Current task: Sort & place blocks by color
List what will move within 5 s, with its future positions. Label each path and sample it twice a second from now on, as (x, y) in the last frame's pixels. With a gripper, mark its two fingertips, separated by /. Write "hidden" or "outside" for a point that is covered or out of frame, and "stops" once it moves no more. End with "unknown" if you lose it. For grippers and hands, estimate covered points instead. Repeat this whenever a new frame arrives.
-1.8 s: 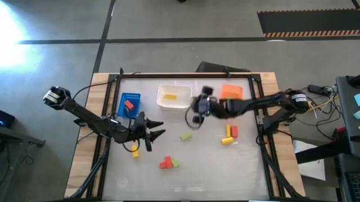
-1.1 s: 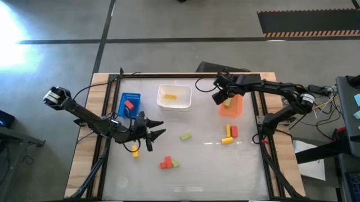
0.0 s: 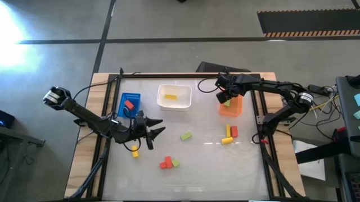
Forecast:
yellow cylinder block: (135, 151) (135, 151) (135, 151) hidden hidden hidden hidden (164, 140) (162, 138) (157, 134) (156, 131)
robot's left gripper: (163, 121)/(165, 127) (162, 122)/(165, 128) (153, 139)/(156, 142) (140, 155)/(144, 157) (130, 154)/(138, 156) (132, 152)/(139, 153) (149, 141)/(152, 143) (166, 137)/(167, 143) (164, 136)/(165, 141) (159, 130)/(160, 135) (159, 129)/(160, 134)
robot's right gripper: (229, 94)/(233, 91) (226, 91)/(231, 89) (208, 91)/(212, 88) (201, 90)/(204, 86) (201, 89)/(203, 86) (201, 89)/(203, 86) (189, 103)/(190, 99) (168, 123)/(167, 119) (164, 124)/(163, 118) (161, 135)/(159, 125) (159, 132)/(158, 122)

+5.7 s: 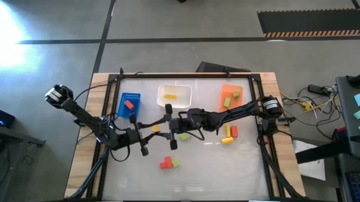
yellow cylinder block: (156, 128) (156, 128) (158, 131) hidden hidden hidden (184, 102) stops
robot's left gripper: (157, 125)/(159, 130) (157, 125)/(159, 130) (156, 123)/(160, 134) (149, 120)/(153, 131) stops
robot's right gripper: (152, 133)/(151, 125) (152, 132)/(151, 126) (154, 133)/(153, 128) (169, 109)/(170, 105) (175, 90)/(177, 86) (175, 92)/(178, 86) (172, 113)/(174, 108) (182, 137)/(182, 131) (189, 141)/(187, 130) (186, 140)/(185, 132) (186, 141)/(185, 137)

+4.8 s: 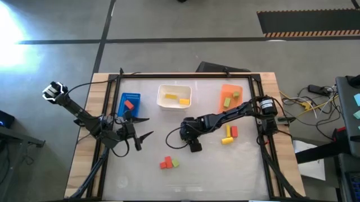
robot's left gripper: (149, 120)/(153, 131) (149, 120)/(153, 131) (149, 120)/(153, 131) (149, 120)/(153, 131) (149, 120)/(153, 131) (149, 120)/(153, 131) (149, 120)/(153, 131) (150, 120)/(153, 131) (151, 122)/(155, 133) (165, 140)/(167, 151) (163, 156)/(165, 167)
robot's right gripper: (186, 142)/(185, 136) (185, 139)/(185, 135) (206, 103)/(208, 100) (224, 97)/(228, 96) (227, 98)/(232, 98) (222, 96)/(229, 95) (209, 103)/(214, 99) (193, 118)/(195, 111) (193, 120)/(195, 113) (194, 115)/(195, 107) (194, 114)/(195, 107)

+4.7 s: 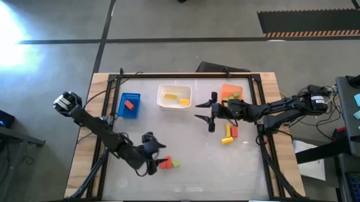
small red block: (163, 165) (163, 165) (163, 165) (163, 164) (151, 145) hidden hidden hidden hidden hidden hidden
robot's left gripper: (166, 148)/(168, 159) (161, 160)/(164, 171) (162, 159)/(165, 170) (162, 161)/(164, 167) (150, 143)/(152, 147) (130, 108)/(134, 110) (128, 97)/(132, 98) (127, 97)/(134, 101) (134, 97)/(142, 102) (146, 105)/(152, 111) (148, 105)/(153, 112)
robot's right gripper: (194, 114)/(195, 107) (194, 114)/(195, 107) (194, 115)/(195, 107) (194, 115)/(195, 107) (194, 115)/(195, 107) (194, 115)/(195, 107) (194, 115)/(195, 107) (194, 115)/(195, 108) (195, 124)/(196, 117) (219, 139)/(219, 132) (226, 146)/(225, 139)

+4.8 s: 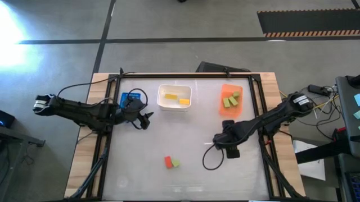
yellow cylinder block: hidden hidden hidden (185, 135) (174, 97) hidden hidden (179, 95) stops
robot's left gripper: (148, 105)/(153, 112) (148, 105)/(153, 112) (148, 105)/(153, 112) (150, 104)/(155, 111) (150, 104)/(155, 112) (150, 105)/(155, 112) (150, 105)/(155, 113) (151, 108)/(155, 116) (155, 120)/(158, 129) (160, 135)/(162, 145) (161, 136)/(163, 146)
robot's right gripper: (227, 145)/(226, 138) (225, 147)/(224, 141) (217, 148)/(217, 144) (184, 138)/(183, 133) (172, 98)/(173, 95) (176, 92)/(178, 89) (176, 93)/(179, 87) (179, 116)/(180, 111) (186, 139)/(186, 135) (185, 155)/(184, 148) (179, 167)/(177, 157)

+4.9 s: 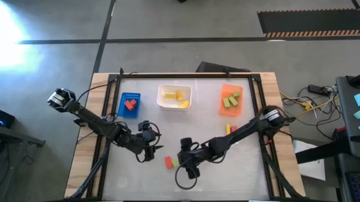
robot's left gripper: (161, 136)/(163, 146) (161, 136)/(163, 146) (161, 136)/(163, 146) (161, 135)/(163, 145) (161, 135)/(164, 144) (162, 135)/(164, 144) (161, 135)/(164, 144) (162, 136)/(163, 146) (163, 154)/(161, 164) (172, 159)/(165, 166) (172, 160)/(166, 165)
robot's right gripper: (180, 166)/(178, 156) (176, 167)/(174, 158) (175, 166)/(173, 160) (178, 162)/(176, 157) (193, 137)/(193, 131) (215, 107)/(218, 103) (228, 99)/(232, 96) (225, 98)/(230, 95) (219, 101)/(224, 97) (216, 102)/(221, 98) (215, 104)/(220, 99)

